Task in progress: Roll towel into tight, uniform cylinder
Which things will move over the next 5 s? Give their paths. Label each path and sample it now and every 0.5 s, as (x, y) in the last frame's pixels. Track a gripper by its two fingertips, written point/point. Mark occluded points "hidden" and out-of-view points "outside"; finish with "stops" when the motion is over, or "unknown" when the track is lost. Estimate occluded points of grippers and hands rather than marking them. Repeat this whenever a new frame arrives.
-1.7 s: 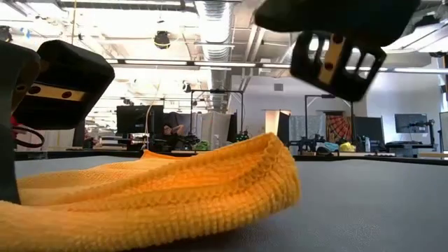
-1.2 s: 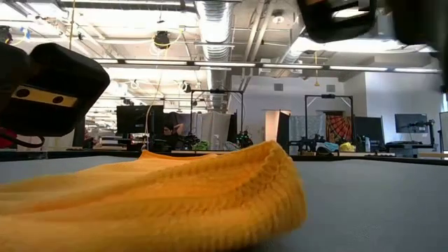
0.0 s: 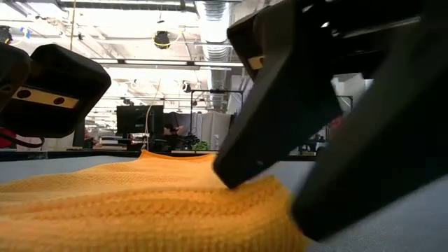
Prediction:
orange towel: (143, 206) (141, 206) (139, 207) (137, 207) (134, 207) (134, 207) (138, 206) (141, 205) (144, 204) (146, 203) (147, 202)
left gripper: (0, 228)/(0, 213) (0, 228)/(0, 213) (0, 228)/(0, 213) (0, 228)/(0, 213) (0, 228)/(0, 213) (0, 223)/(0, 209) (0, 213)/(0, 199) (0, 202)/(0, 188) (0, 202)/(2, 187) (0, 218)/(6, 200) (0, 235)/(10, 213)
right gripper: (227, 183)/(308, 232) (223, 183)/(280, 232) (220, 185)/(262, 234) (219, 190)/(262, 241) (219, 195)/(262, 248) (223, 202)/(260, 251) (236, 212)/(255, 249) (248, 222)/(250, 248) (253, 227)/(241, 243) (247, 225)/(227, 233) (242, 224)/(214, 224)

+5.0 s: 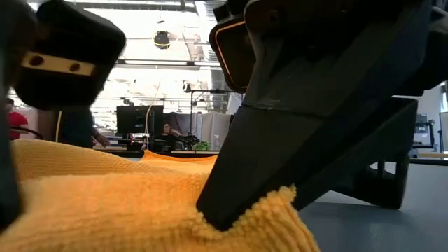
orange towel: (147, 202) (155, 199) (163, 197) (173, 193) (175, 190) (172, 190) (171, 191) (181, 193) (196, 194) (208, 194) (216, 195)
left gripper: (0, 235)/(10, 213) (0, 241)/(11, 222) (0, 248)/(12, 230) (0, 251)/(10, 236) (0, 251)/(2, 238) (0, 251)/(0, 244) (0, 251)/(0, 247) (14, 251)/(21, 250) (32, 251)/(45, 251) (43, 251)/(60, 251) (49, 251)/(69, 251)
right gripper: (242, 224)/(214, 224) (281, 233)/(254, 211) (320, 243)/(294, 198) (306, 154)/(292, 105) (211, 142)/(218, 136) (187, 158)/(197, 161) (188, 160)/(198, 162) (197, 150)/(208, 154) (242, 127)/(259, 136) (308, 100)/(334, 119) (305, 72)/(379, 90)

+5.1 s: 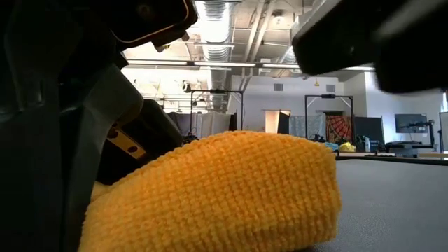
orange towel: (217, 195) (217, 195) (204, 201) (193, 203) (139, 204) (136, 204) (133, 204) (134, 204) (135, 206) (135, 205) (140, 199)
left gripper: (50, 251)/(70, 251) (52, 251)/(71, 251) (55, 251)/(73, 251) (57, 251)/(76, 251) (44, 160)/(59, 156) (0, 125)/(0, 122) (0, 186)/(0, 172) (0, 221)/(1, 202) (0, 244)/(2, 221) (0, 251)/(0, 228) (0, 251)/(0, 228)
right gripper: (301, 67)/(386, 84) (277, 97)/(445, 143) (277, 163)/(323, 221) (280, 190)/(273, 248) (254, 216)/(248, 248) (245, 225)/(235, 244) (231, 228)/(216, 245) (231, 228)/(215, 245) (229, 228)/(212, 246) (248, 188)/(242, 202) (305, 84)/(325, 93)

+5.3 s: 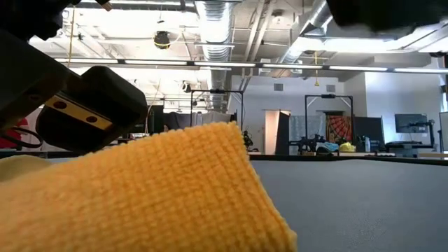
orange towel: (143, 196) (137, 200) (133, 203) (143, 203) (152, 201) (146, 202) (179, 190) (237, 170) (239, 170) (242, 170) (244, 171)
left gripper: (0, 251)/(0, 228) (0, 251)/(0, 228) (0, 251)/(0, 228) (0, 244)/(0, 220) (0, 230)/(0, 209) (0, 228)/(0, 206) (75, 209)/(79, 191) (206, 178)/(212, 167) (206, 178)/(214, 167) (209, 175)/(218, 165) (212, 174)/(221, 162)
right gripper: (339, 21)/(374, 27) (238, 98)/(296, 167) (207, 172)/(252, 251) (291, 223)/(302, 251) (303, 172)/(317, 186) (229, 113)/(235, 119) (225, 164)/(233, 164) (257, 150)/(262, 150) (285, 92)/(289, 98) (288, 120)/(292, 125) (291, 143)/(295, 148)

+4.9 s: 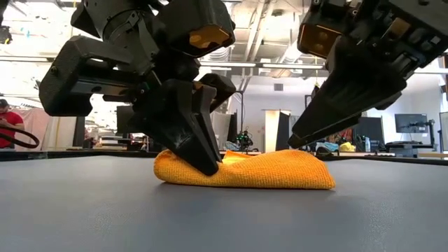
orange towel: (244, 171) (244, 171) (243, 171) (243, 172) (250, 173) (259, 174) (261, 174) (264, 172) (263, 173) (261, 173) (258, 173)
left gripper: (212, 174)/(221, 162) (212, 174)/(221, 163) (211, 175)/(219, 164) (209, 176)/(220, 166) (204, 179)/(217, 168) (197, 182)/(214, 170) (206, 186)/(216, 174) stops
right gripper: (290, 141)/(294, 147) (297, 153)/(300, 158) (305, 158)/(297, 157) (316, 162)/(305, 162) (329, 170)/(317, 171) (343, 181)/(329, 180) (350, 179)/(336, 174) (339, 106)/(347, 113) (331, 142)/(352, 155) (324, 171)/(353, 189) (321, 174)/(341, 187)

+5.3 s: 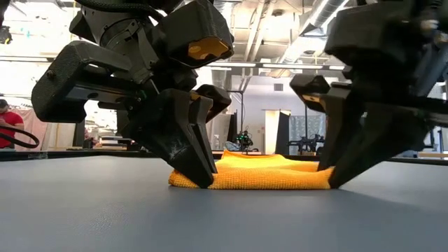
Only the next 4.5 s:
orange towel: (256, 174) (263, 175) (255, 176) (268, 177) (270, 179) (270, 181) (268, 178) (263, 170) stops
left gripper: (207, 186)/(216, 174) (202, 186)/(212, 173) (171, 175)/(185, 164) (193, 137)/(200, 131) (185, 171)/(201, 168) (163, 184)/(182, 177) (161, 171)/(179, 163) (188, 120)/(198, 115) (227, 120)/(236, 113) (261, 130)/(270, 122)
right gripper: (319, 175)/(333, 186) (340, 171)/(351, 184) (340, 164)/(350, 172) (357, 176)/(368, 186) (354, 172)/(365, 182) (359, 169)/(369, 180) (365, 172)/(370, 179) (373, 181)/(366, 182) stops

